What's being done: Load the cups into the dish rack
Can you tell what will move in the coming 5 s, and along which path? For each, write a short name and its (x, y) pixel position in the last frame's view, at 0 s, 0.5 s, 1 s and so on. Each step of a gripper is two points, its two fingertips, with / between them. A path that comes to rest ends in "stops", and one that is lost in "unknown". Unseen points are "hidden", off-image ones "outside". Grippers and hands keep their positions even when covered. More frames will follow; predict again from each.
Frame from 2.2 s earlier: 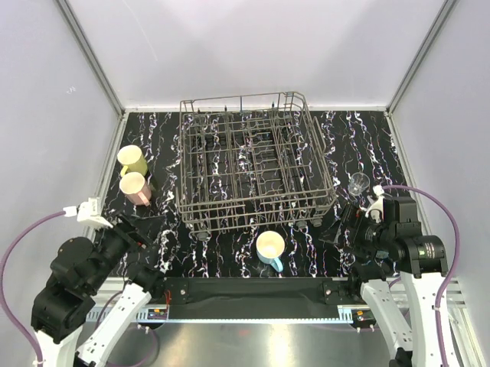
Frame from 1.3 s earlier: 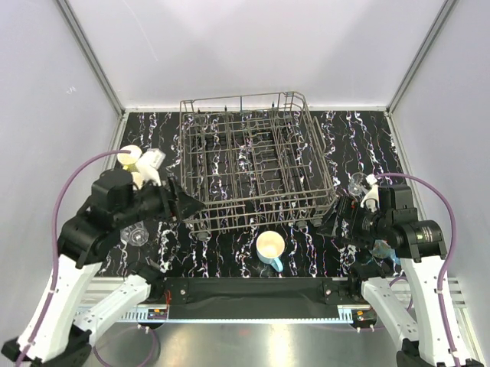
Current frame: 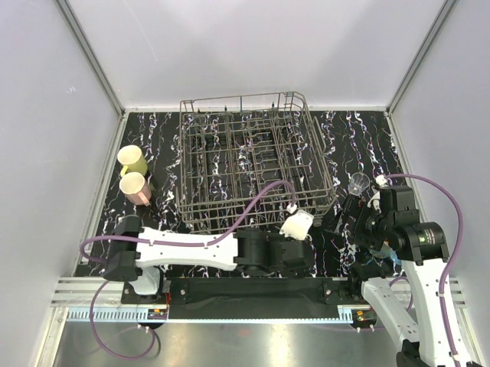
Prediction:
light blue mug: hidden (270, 249) (270, 249) (270, 252) (266, 220) (259, 165) (260, 136) (266, 137) (269, 138) (268, 142) (270, 144)
robot's left gripper: (280, 251)/(294, 259) (277, 247)/(290, 252) (280, 251)/(287, 254) (280, 254)/(281, 254) (286, 235)/(287, 235) (257, 158)/(258, 159) (254, 133)/(255, 133) (260, 134)/(260, 134) (262, 135)/(262, 135) (261, 136)/(261, 137) (248, 141)/(251, 139)
robot's right gripper: (327, 227)/(352, 238) (331, 229)/(356, 240) (331, 229)/(356, 240) (330, 228)/(356, 239) (325, 213)/(348, 220) (305, 166)/(314, 173) (281, 136)/(283, 145) (274, 132)/(274, 140) (273, 135)/(272, 142) (272, 136)/(273, 144) (269, 141)/(275, 151)

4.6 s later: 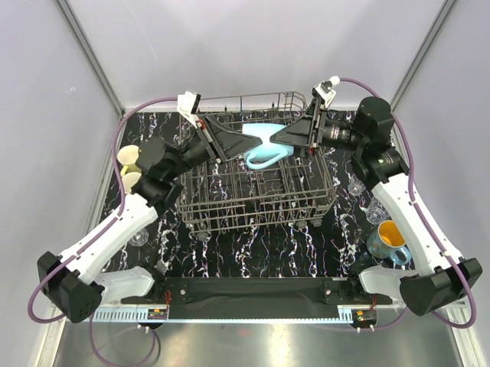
light blue mug: (268, 143) (271, 144) (280, 150) (288, 154) (288, 156) (283, 166) (282, 173) stops
robot's left gripper: (261, 137)/(260, 138) (238, 144)/(246, 141) (189, 158)/(210, 154) (154, 165)/(180, 160) (156, 170)/(184, 168) (150, 180)/(179, 178) (137, 196)/(165, 191) (130, 202)/(160, 193) (125, 194)/(153, 181) (121, 205)/(139, 190) (130, 225)/(144, 214)
robot's right gripper: (271, 138)/(272, 146) (269, 141)/(277, 151) (272, 153)/(295, 158) (278, 146)/(302, 145) (281, 155)/(304, 154) (274, 163)/(297, 161) (274, 172)/(295, 171) (272, 171)/(296, 167) (280, 156)/(308, 153) (276, 175)/(301, 172) (271, 179)/(294, 176)

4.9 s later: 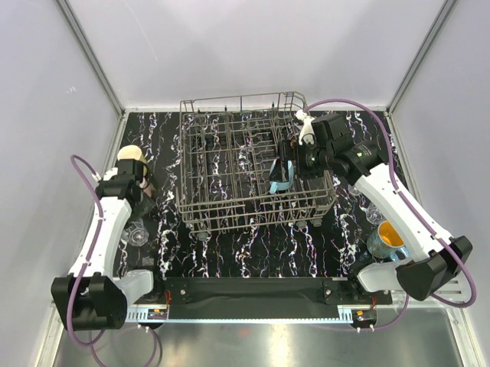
large clear glass: (132, 230) (132, 230) (132, 230) (128, 228) (139, 199) (172, 147) (194, 135) (207, 132) (213, 134) (218, 135) (223, 137)
robot's left gripper: (130, 224)/(144, 213) (132, 224)/(144, 214) (136, 226)/(143, 221) (138, 226)/(138, 226) (119, 193)/(120, 193) (170, 144)/(170, 144) (190, 128)/(190, 128) (200, 140)/(200, 140) (205, 141)/(205, 141) (209, 142)/(209, 142) (213, 144)/(213, 144)
robot's right gripper: (271, 178)/(294, 175) (271, 180)/(294, 177) (272, 180)/(295, 176) (272, 180)/(295, 177) (270, 180)/(293, 178) (259, 168)/(279, 166) (236, 129)/(241, 133) (229, 120)/(228, 131) (233, 120)/(229, 130) (227, 131)/(225, 139) (226, 138)/(230, 142)

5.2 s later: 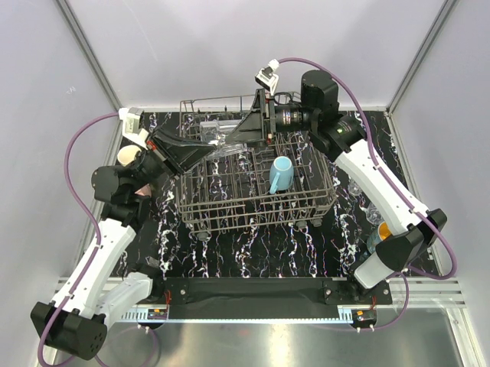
large clear glass: (224, 138) (224, 141) (224, 141) (227, 142) (262, 164) (278, 177) (277, 186) (276, 192) (277, 195) (279, 197) (279, 199)
robot's left gripper: (214, 144)/(214, 144) (215, 146)/(215, 146) (215, 147)/(215, 147) (205, 145)/(216, 153) (162, 163)/(187, 163) (163, 165)/(189, 165) (163, 168)/(188, 167) (163, 172)/(189, 171) (170, 176)/(195, 176) (166, 178)/(192, 177) (167, 181)/(192, 180)
robot's right gripper: (226, 140)/(231, 144) (226, 139)/(232, 143) (229, 137)/(233, 141) (230, 136)/(239, 139) (263, 163)/(281, 160) (270, 182)/(288, 177) (270, 195)/(288, 188) (266, 199)/(284, 192) (271, 204)/(288, 197) (272, 202)/(289, 194) (272, 207)/(289, 199)

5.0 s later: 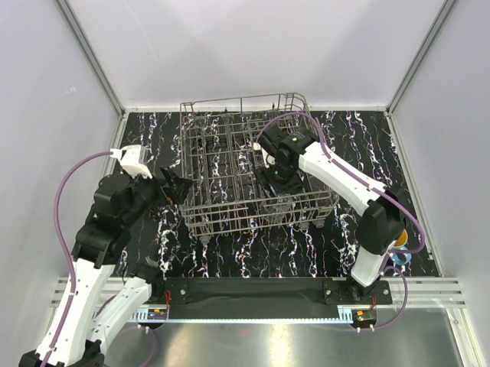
large clear glass: (279, 199) (274, 185) (277, 164) (285, 146) (288, 147) (287, 152) stops
robot's left gripper: (167, 181)/(192, 180) (166, 182)/(191, 182) (164, 183)/(189, 184) (166, 193)/(190, 193) (167, 194)/(190, 194) (166, 197)/(190, 197) (161, 198)/(186, 197) (163, 196)/(187, 195) (172, 198)/(195, 198) stops
robot's right gripper: (272, 207)/(289, 199) (271, 204)/(289, 195) (269, 140)/(289, 135) (283, 142)/(302, 138) (282, 152)/(300, 148) (279, 155)/(297, 152) (277, 153)/(301, 147) (336, 114)/(368, 117) (376, 160)/(399, 171) (372, 168)/(382, 174) (367, 180)/(377, 185)

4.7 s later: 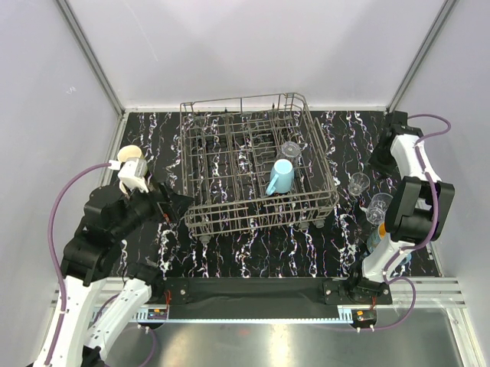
small clear glass: (358, 184) (358, 184) (353, 149) (348, 114) (335, 90) (283, 118) (254, 141) (247, 150) (244, 152) stops
robot's left gripper: (170, 196)/(193, 198) (171, 197)/(194, 199) (172, 196)/(196, 199) (179, 189)/(200, 191) (203, 159)/(213, 164) (213, 137)/(221, 159) (228, 140)/(235, 172) (232, 139)/(239, 171) (234, 142)/(237, 166) (234, 139)/(238, 168) (236, 145)/(238, 161)
robot's right gripper: (370, 174)/(379, 179) (365, 181)/(373, 185) (364, 183)/(364, 183) (368, 144)/(368, 144) (334, 95)/(334, 95) (276, 122)/(276, 122) (263, 145)/(263, 145) (257, 150)/(257, 150) (252, 152)/(252, 152) (250, 149)/(250, 149) (248, 151)/(248, 151)

